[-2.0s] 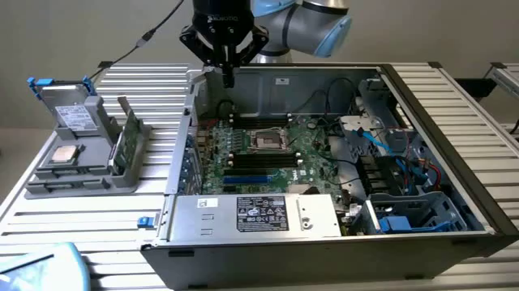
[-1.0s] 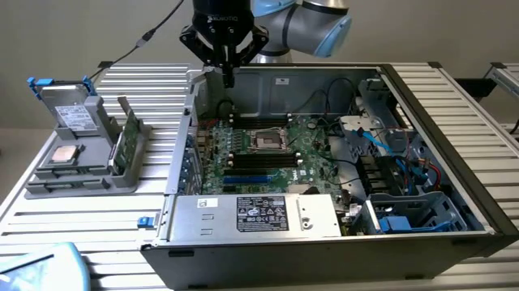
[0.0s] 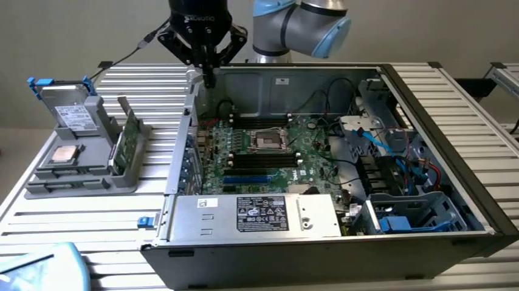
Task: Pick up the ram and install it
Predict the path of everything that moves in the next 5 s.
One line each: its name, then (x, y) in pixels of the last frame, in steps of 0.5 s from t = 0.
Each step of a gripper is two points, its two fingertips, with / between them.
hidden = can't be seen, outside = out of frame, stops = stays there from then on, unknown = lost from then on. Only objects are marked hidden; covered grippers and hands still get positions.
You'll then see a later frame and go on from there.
gripper: (211, 83)/(210, 83) (196, 85)/(195, 85) (182, 87)/(182, 87) (169, 90)/(168, 90) (156, 93)/(155, 93) (143, 96)/(142, 96) (130, 100)/(129, 100) (117, 103)/(117, 103) (105, 106)/(104, 106) (92, 109)/(92, 109) (81, 111)/(81, 111)

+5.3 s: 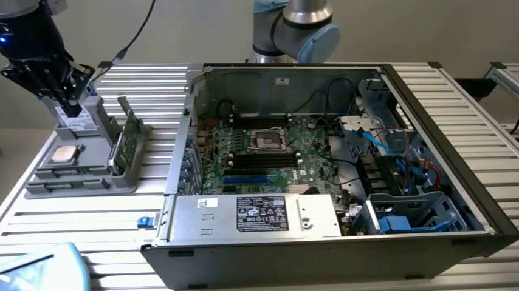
gripper: (76, 112)/(76, 112) (70, 115)/(69, 115) (63, 119)/(62, 119) (55, 121)/(55, 121) (51, 122)/(51, 122) stops

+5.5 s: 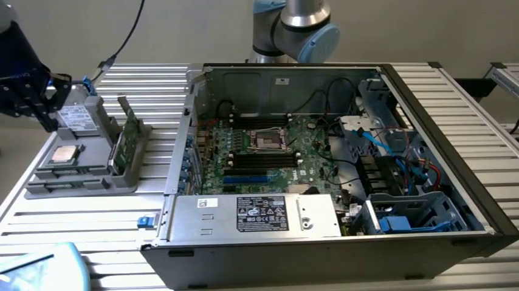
gripper: (53, 126)/(52, 127) (53, 128)/(53, 128) (54, 129)/(54, 129) (54, 130)/(54, 130) (54, 132)/(54, 132) (54, 133)/(54, 133) (54, 135)/(54, 135) (54, 136)/(54, 136) stops

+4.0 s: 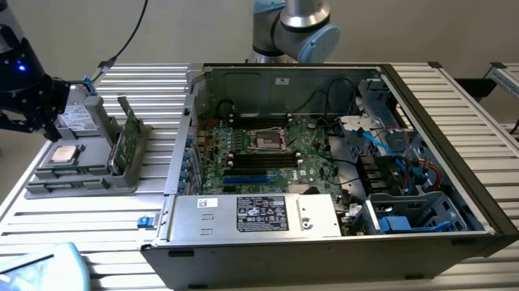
gripper: (54, 137)/(54, 137) (54, 138)/(54, 138) (54, 139)/(54, 140) (54, 140)/(53, 141) (54, 141)/(53, 141) (54, 142)/(53, 142) (53, 143)/(53, 143) (53, 142)/(53, 143) (56, 138)/(50, 147) (57, 138)/(49, 151) (57, 142)/(49, 155)

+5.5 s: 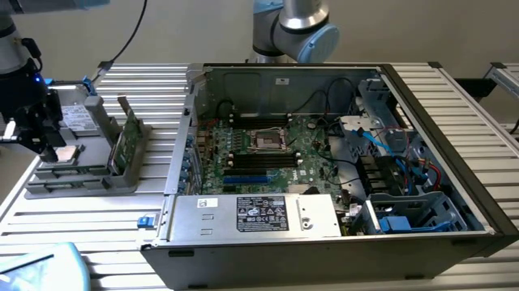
gripper: (58, 146)/(51, 159) (61, 150)/(54, 163) (63, 153)/(56, 167) (65, 157)/(58, 170) (67, 161)/(60, 174) (68, 164)/(62, 178) (70, 168)/(65, 181) (72, 171)/(67, 184) (74, 174)/(68, 187) stops

